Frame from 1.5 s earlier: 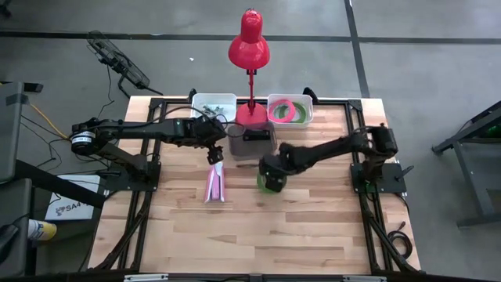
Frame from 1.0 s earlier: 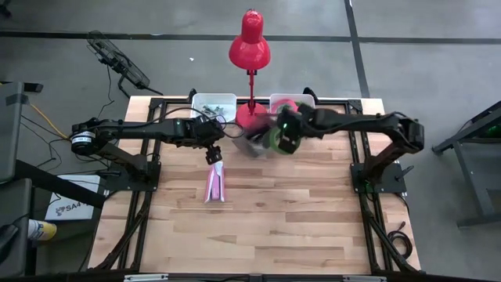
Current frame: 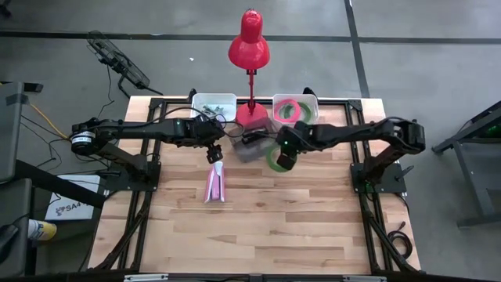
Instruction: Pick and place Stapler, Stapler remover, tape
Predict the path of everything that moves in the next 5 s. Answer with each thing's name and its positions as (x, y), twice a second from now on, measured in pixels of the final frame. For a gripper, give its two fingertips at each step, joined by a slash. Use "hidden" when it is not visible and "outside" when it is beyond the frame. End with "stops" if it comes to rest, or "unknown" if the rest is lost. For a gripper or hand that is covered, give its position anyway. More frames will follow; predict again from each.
light green tape roll: (278, 159) (280, 156) (283, 153) (288, 125) (291, 107) (297, 106) (301, 109) stops
robot's left gripper: (214, 132)/(220, 145) (214, 132)/(220, 145) (214, 132)/(220, 145) (214, 132)/(220, 145) (214, 132)/(220, 145) (215, 132)/(221, 145) (215, 132)/(221, 145) (215, 132)/(221, 145) (215, 132)/(221, 145) (209, 134)/(217, 146) (204, 147)/(215, 154)
robot's right gripper: (283, 146)/(285, 143) (277, 155)/(279, 152) (287, 141)/(289, 137) (295, 116)/(298, 113) (297, 100)/(300, 97) (302, 100)/(305, 98) (307, 103)/(309, 102) (304, 102)/(310, 98) (299, 97)/(305, 93) (290, 105)/(295, 100) (288, 111)/(293, 104)

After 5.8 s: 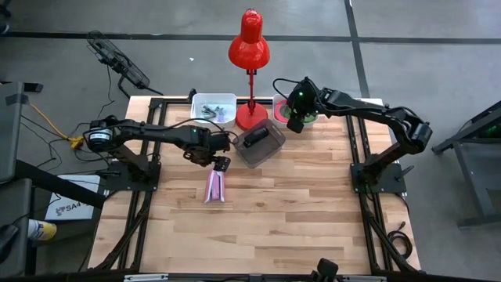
pink and white stapler: (215, 183) (215, 183) (217, 184) (219, 186) (220, 187) (221, 187) (221, 187) (220, 188) (220, 189) stops
robot's left gripper: (206, 164)/(218, 168) (208, 166)/(220, 170) (215, 172)/(227, 175) (216, 174)/(227, 179) (219, 175)/(230, 179) (223, 171)/(234, 176) (223, 172)/(233, 178) (223, 170)/(233, 176) (222, 175)/(231, 182) (215, 181)/(224, 189) (213, 181)/(221, 188)

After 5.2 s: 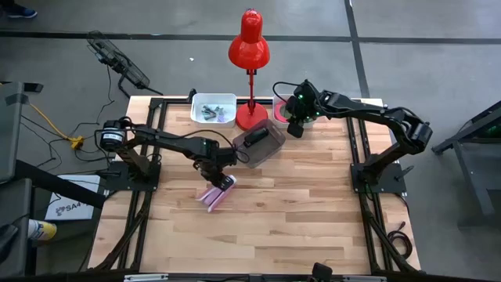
robot's left gripper: (215, 183)/(219, 186) (215, 183)/(218, 185) (217, 179)/(218, 180) (211, 183)/(214, 186) (191, 177)/(202, 189) (179, 173)/(191, 187) (170, 175)/(182, 188) stops
robot's right gripper: (287, 120)/(289, 113) (287, 120)/(289, 113) (281, 128)/(282, 120) (274, 155)/(272, 147) (260, 181)/(254, 173) (244, 190)/(235, 177) (239, 185)/(231, 172) (236, 189)/(228, 178) (235, 194)/(227, 184) (234, 193)/(228, 185) (235, 189)/(229, 181)

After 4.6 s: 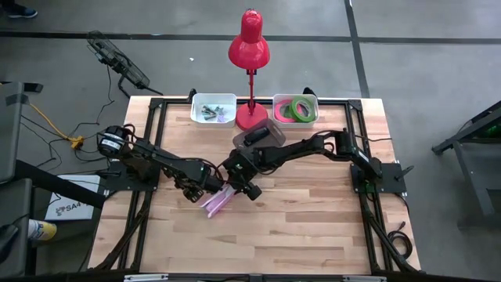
pink and white stapler: (221, 198) (220, 194) (229, 193) (238, 195) (245, 193) (244, 189) (243, 178) (252, 154) (260, 138) (265, 140) (264, 146)
robot's left gripper: (172, 176)/(184, 189) (172, 176)/(184, 189) (172, 175)/(183, 188) (174, 173)/(185, 187) (177, 174)/(188, 187) (197, 160)/(207, 175) (204, 162)/(207, 177) (205, 164)/(204, 181) (204, 158)/(201, 177) (202, 156)/(198, 174) (202, 156)/(198, 175)
robot's right gripper: (235, 192)/(229, 184) (235, 188)/(230, 180) (244, 188)/(239, 180) (254, 187)/(249, 179) (261, 186)/(255, 178) (261, 182)/(255, 174) (256, 174)/(251, 165) (269, 146)/(266, 136) (281, 133)/(278, 123) (283, 135)/(279, 126) (279, 141)/(274, 133)

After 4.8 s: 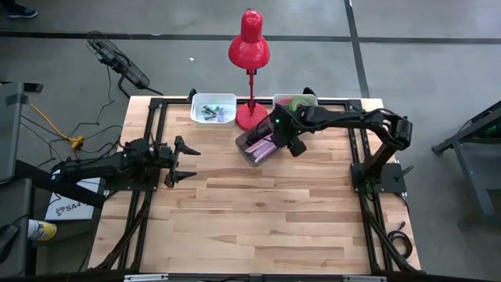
robot's right gripper: (281, 142)/(276, 133) (277, 144)/(273, 136) (274, 144)/(269, 136) (272, 141)/(267, 127) (273, 144)/(270, 129) (284, 132)/(286, 116) (300, 139)/(306, 125) (304, 143)/(310, 130) (304, 145)/(311, 131) stops

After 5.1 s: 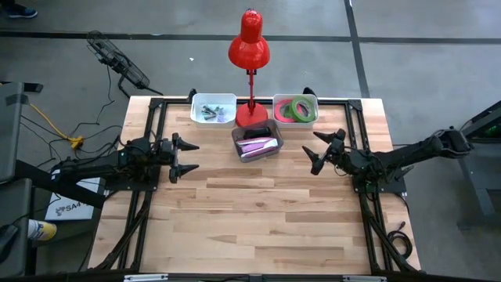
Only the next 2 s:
robot's right gripper: (302, 146)/(312, 133) (302, 157)/(308, 142) (308, 160)/(314, 145) (310, 177)/(310, 160) (310, 178)/(309, 162)

